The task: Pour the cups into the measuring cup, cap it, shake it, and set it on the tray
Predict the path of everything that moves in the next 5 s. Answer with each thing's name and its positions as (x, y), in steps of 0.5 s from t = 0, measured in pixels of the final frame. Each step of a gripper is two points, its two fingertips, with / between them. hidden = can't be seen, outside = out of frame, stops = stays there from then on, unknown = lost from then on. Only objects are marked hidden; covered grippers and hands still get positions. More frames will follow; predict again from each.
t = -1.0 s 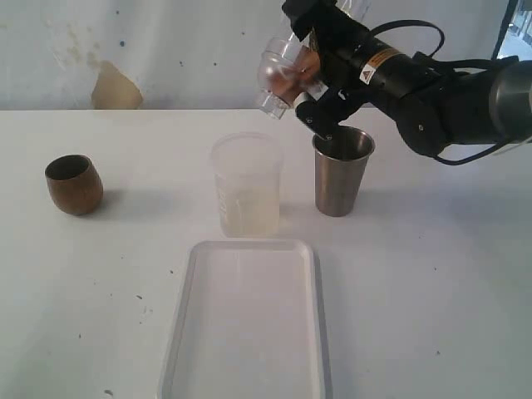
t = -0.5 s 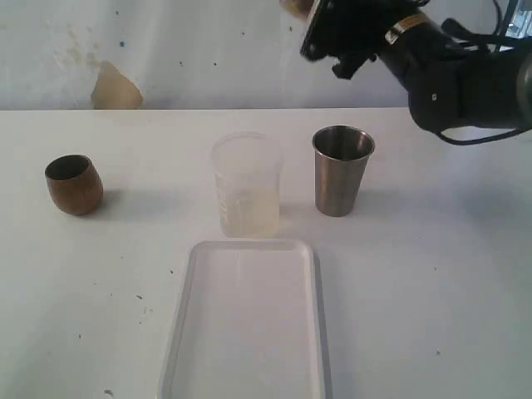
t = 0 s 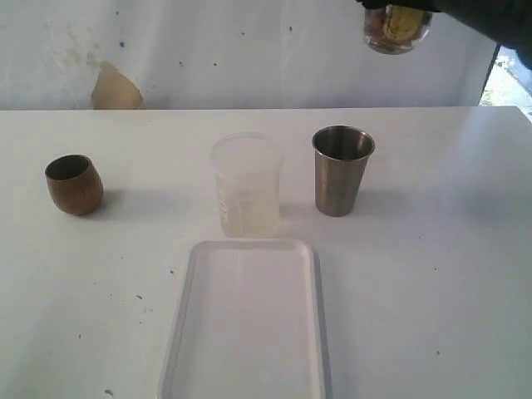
clear plastic shaker with lid: (399, 7) (420, 83) (368, 176) (278, 208) (230, 242) (246, 249) (238, 255) (241, 259) (244, 262) stops
robot's right gripper: outside (372, 62)/(448, 49) (317, 217)/(384, 174) (204, 248)/(269, 194) (191, 289)/(243, 238) (212, 296)/(257, 245) (208, 295)/(252, 242) (207, 292)/(253, 240) (211, 306)/(262, 239) (238, 302)/(292, 236) (264, 296)/(327, 231)

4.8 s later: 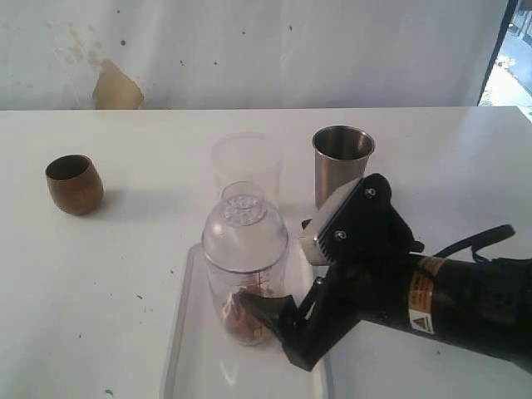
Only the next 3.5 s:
robot's right gripper: (247, 300)/(306, 232) (306, 263)/(377, 215) (445, 174)/(446, 173) (486, 154)/(487, 154) outside outside outside outside

